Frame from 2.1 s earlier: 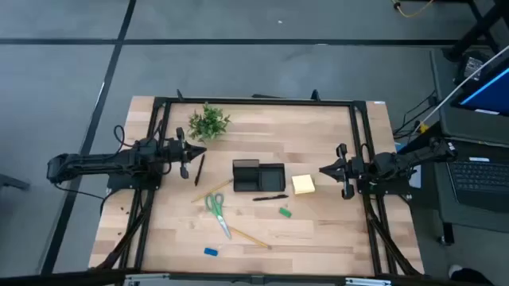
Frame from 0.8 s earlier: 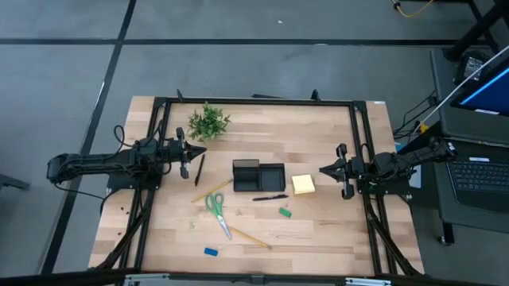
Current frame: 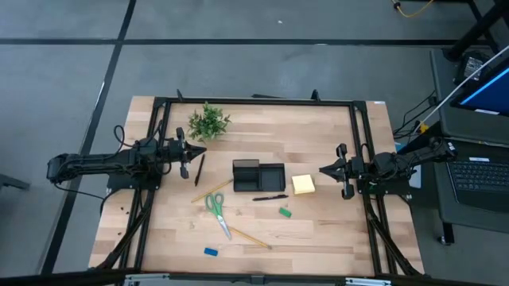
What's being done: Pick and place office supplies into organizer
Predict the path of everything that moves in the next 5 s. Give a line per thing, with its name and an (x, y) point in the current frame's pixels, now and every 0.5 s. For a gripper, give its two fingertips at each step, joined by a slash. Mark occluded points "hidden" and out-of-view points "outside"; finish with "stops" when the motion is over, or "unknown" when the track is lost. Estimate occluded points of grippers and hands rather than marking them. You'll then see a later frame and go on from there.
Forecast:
robot's left gripper: (207, 150)/(207, 150) (207, 150)/(207, 150) (207, 150)/(207, 150) (207, 150)/(207, 150) (207, 150)/(207, 150) (207, 150)/(207, 150) (207, 150)/(207, 150) (207, 161)/(207, 161) (208, 157)/(208, 157) (207, 155)/(208, 155) (207, 150)/(207, 153)

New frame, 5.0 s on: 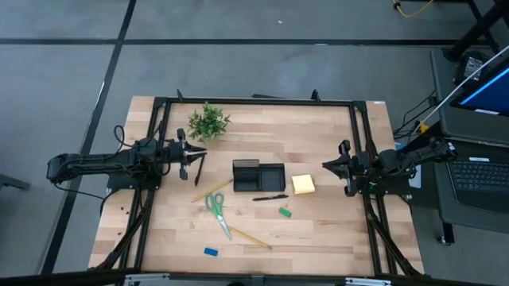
robot's left gripper: (207, 150)/(207, 153) (207, 149)/(207, 154) (205, 144)/(205, 150) (210, 155)/(209, 161) (213, 160)/(212, 166) (212, 167)/(210, 173) (212, 167)/(210, 173) (212, 167)/(210, 173) (214, 162)/(212, 170) stops
robot's right gripper: (323, 165)/(323, 164) (321, 164)/(321, 157) (327, 157)/(328, 149) (318, 169)/(318, 161) (309, 175)/(308, 167) (302, 202)/(300, 194) (305, 207)/(305, 201) (306, 202)/(307, 193) (304, 203)/(304, 191) (302, 197)/(303, 187) (302, 194)/(303, 184)

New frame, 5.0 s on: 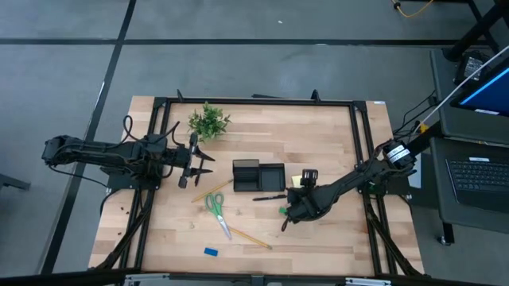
yellow sticky note pad: (303, 184) (304, 183) (305, 181) (306, 180) (304, 178) (291, 175) (279, 172) (274, 176) (273, 178) stops
robot's right gripper: (302, 194)/(303, 184) (304, 192)/(305, 183) (304, 188)/(305, 187) (309, 186)/(309, 185) (308, 179)/(308, 178) (295, 177)/(296, 176) (281, 175)/(281, 174) (277, 179)/(278, 178) stops

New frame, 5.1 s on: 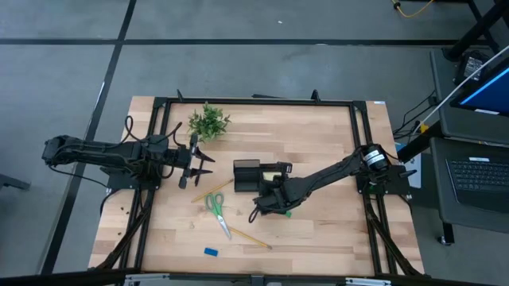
robot's left gripper: (215, 162)/(213, 172) (215, 162)/(213, 172) (215, 162)/(213, 172) (215, 162)/(213, 172) (215, 162)/(213, 172) (215, 164)/(212, 173) (215, 164)/(212, 173) (214, 152)/(215, 161) (205, 152)/(208, 159) (204, 155)/(209, 161) (196, 156)/(203, 161)
robot's right gripper: (275, 183)/(276, 181) (275, 184)/(276, 178) (272, 183)/(273, 175) (272, 183)/(273, 176) (275, 172)/(275, 172) (280, 171)/(280, 171) (278, 176)/(278, 176) (279, 172)/(279, 172) (279, 159)/(279, 158) stops

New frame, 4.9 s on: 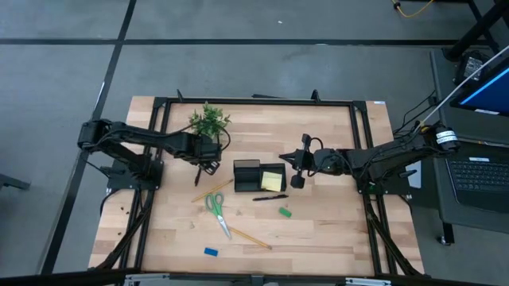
black pen: (200, 170) (200, 170) (200, 170) (200, 170) (196, 169) (196, 168) (199, 169) (206, 164) (215, 158) (223, 151) (230, 151)
robot's left gripper: (198, 156)/(205, 160) (198, 161)/(204, 165) (197, 163)/(203, 166) (198, 163)/(203, 166) (201, 164)/(202, 165) (202, 164)/(203, 165) (206, 165)/(207, 167) (208, 164)/(208, 166) (217, 154)/(218, 155) (224, 148)/(224, 150) (233, 149)/(233, 151)

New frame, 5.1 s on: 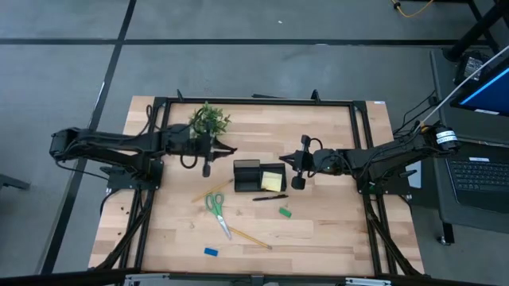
black pen: (231, 152) (231, 153) (244, 160) (249, 163) stops
robot's left gripper: (234, 151)/(234, 153) (234, 150)/(234, 152) (249, 156)/(249, 158) (252, 161)/(252, 163) (256, 162)/(256, 164) (256, 162)/(256, 164) (256, 163)/(256, 167) (253, 158)/(253, 163) (247, 171)/(245, 177) (242, 184)/(240, 189) (240, 190)/(240, 192)
robot's right gripper: (279, 158)/(279, 158) (278, 159)/(278, 158) (278, 159)/(278, 158) (279, 159)/(279, 158) (278, 159)/(278, 158) (278, 159)/(279, 158) (279, 159)/(279, 159) (279, 159)/(279, 159) (279, 159)/(279, 159) (281, 176)/(281, 175) (283, 193)/(283, 193)

